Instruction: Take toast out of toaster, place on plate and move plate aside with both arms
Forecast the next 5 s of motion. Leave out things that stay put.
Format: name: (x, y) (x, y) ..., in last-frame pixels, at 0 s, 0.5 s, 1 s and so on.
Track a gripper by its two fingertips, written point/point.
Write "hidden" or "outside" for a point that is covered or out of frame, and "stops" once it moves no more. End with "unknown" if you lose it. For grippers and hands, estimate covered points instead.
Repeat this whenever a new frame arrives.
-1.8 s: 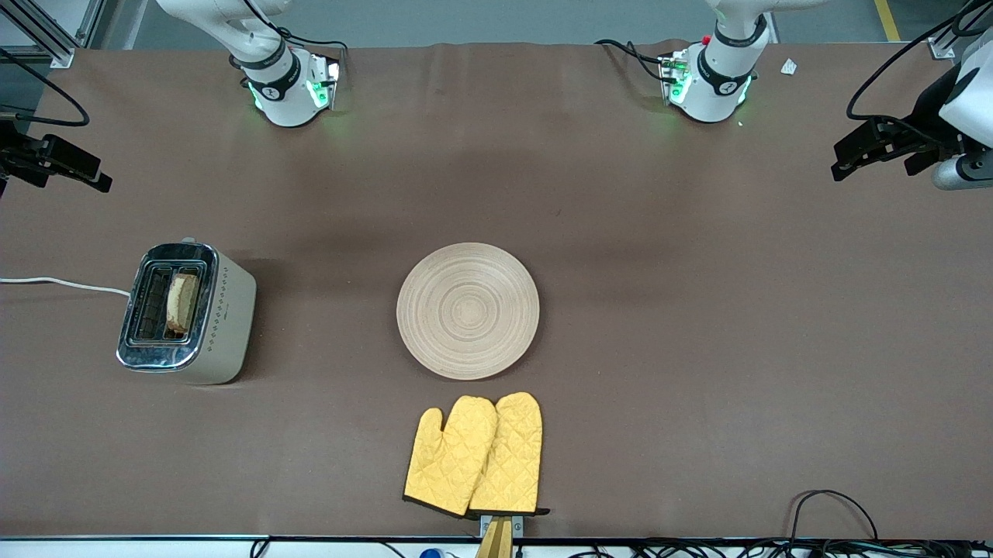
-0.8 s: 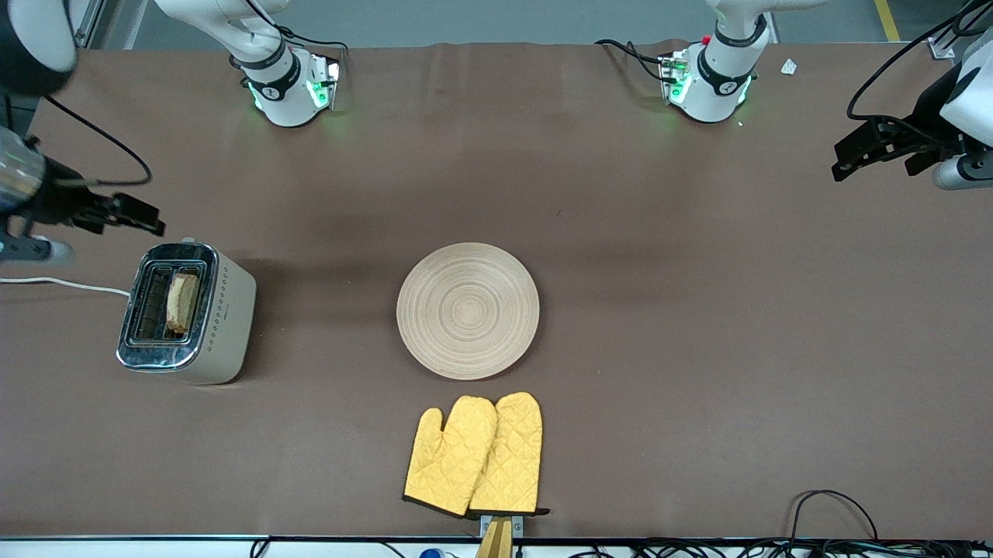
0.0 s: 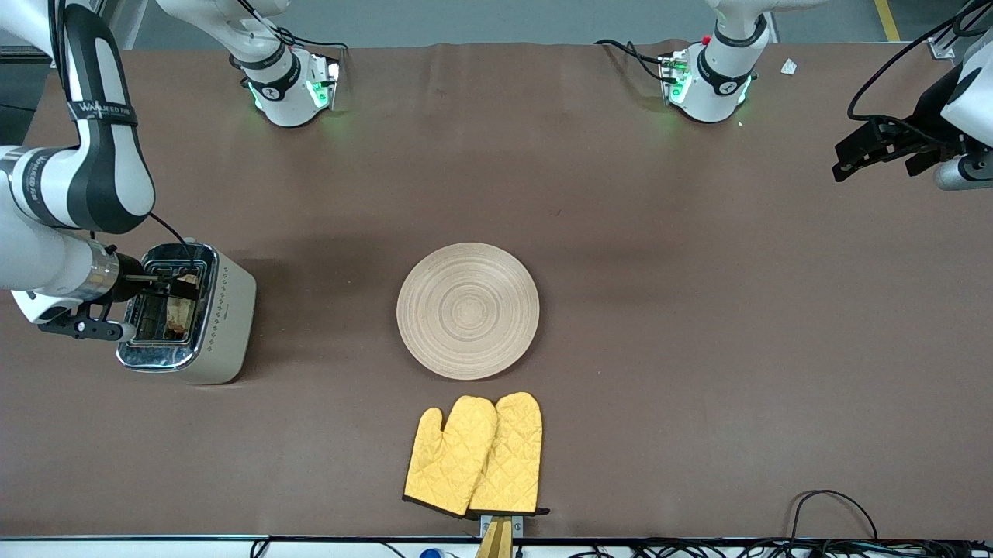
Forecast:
slice of toast: (189, 307) (188, 306) (161, 282) (226, 267) (370, 268) (485, 280) (496, 295) (473, 300) (448, 301) (430, 302) (430, 302)
robot's right gripper: (146, 288)/(191, 294) (168, 294)/(185, 296) (149, 283)/(155, 284) (193, 239)/(200, 240) (371, 238)/(377, 239) (482, 263)/(487, 264) (487, 280)/(491, 281) (434, 298)/(438, 298) (414, 295)/(418, 295) (340, 286)/(374, 286) (246, 276)/(298, 277)

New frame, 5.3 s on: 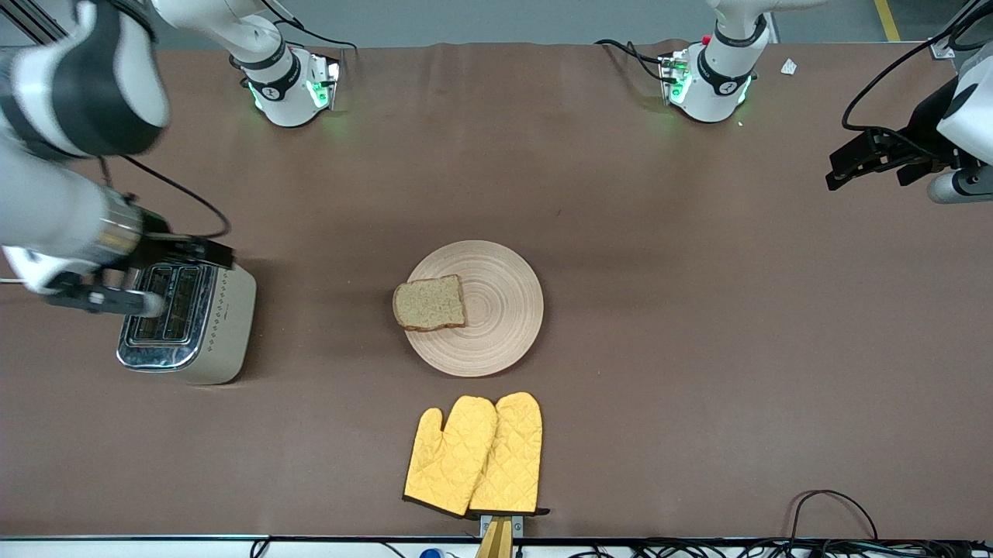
slice of toast: (430, 302) (430, 302) (430, 302) (430, 302) (430, 302) (430, 302) (430, 302) (430, 302) (428, 310) (427, 329) (438, 338)
round wooden plate: (473, 307) (473, 307) (473, 307) (473, 307) (473, 307) (473, 307) (473, 307) (473, 307) (472, 308) (472, 314) (486, 324)
robot's left gripper: (831, 184)/(896, 181) (783, 217)/(835, 222) (713, 260)/(756, 269) (617, 307)/(649, 319) (561, 310)/(578, 324) (543, 315)/(553, 325) (537, 320)/(546, 326) (524, 318)/(531, 322) (523, 320)/(526, 321) (524, 323)/(526, 324) (538, 332)/(540, 333)
robot's right gripper: (175, 256)/(230, 262) (37, 210)/(103, 214) (22, 170)/(85, 173) (46, 170)/(108, 174) (50, 172)/(111, 175) (53, 173)/(115, 176) stops

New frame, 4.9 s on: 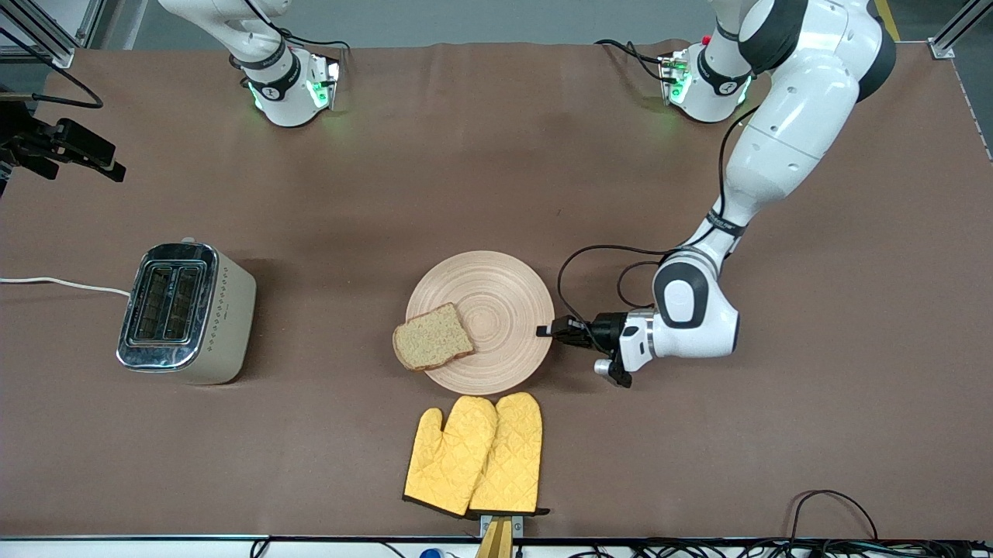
slice of toast: (433, 336) (474, 349) (570, 352) (615, 330) (660, 309) (693, 302) (691, 323) stops
round wooden plate: (479, 322) (527, 333) (618, 336) (660, 317) (702, 298) (733, 292) (729, 309) stops
robot's left gripper: (535, 332)/(537, 333) (591, 345)/(593, 347) (685, 348)/(686, 350) (756, 324)/(756, 326) (789, 302)/(789, 304) (789, 305)/(789, 307) (790, 325)/(790, 326) (787, 324)/(788, 331) (826, 334)/(831, 349) (844, 348)/(860, 355) (789, 343)/(823, 333)

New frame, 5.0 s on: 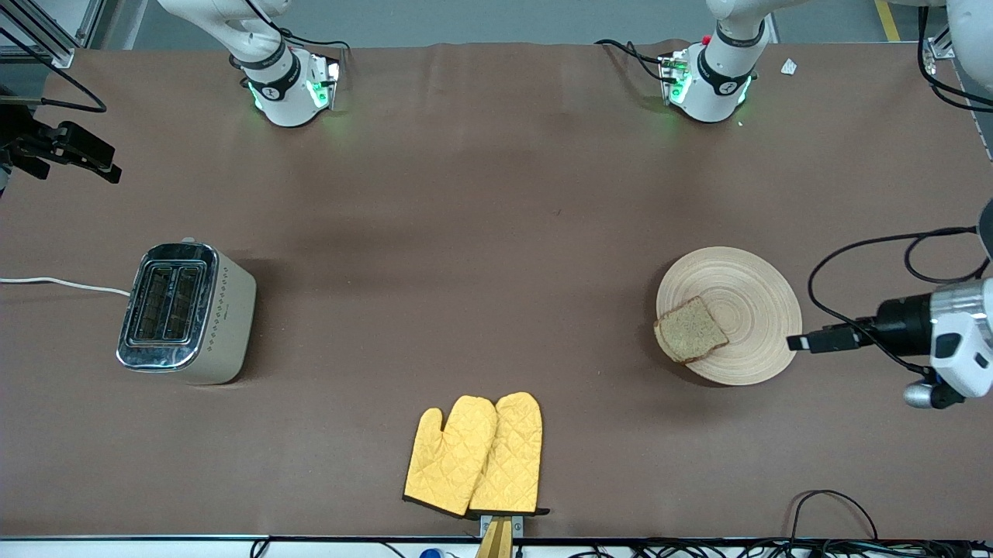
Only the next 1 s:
robot's left gripper: (789, 343)/(823, 333) (801, 285)/(852, 275) (859, 209)/(926, 203)

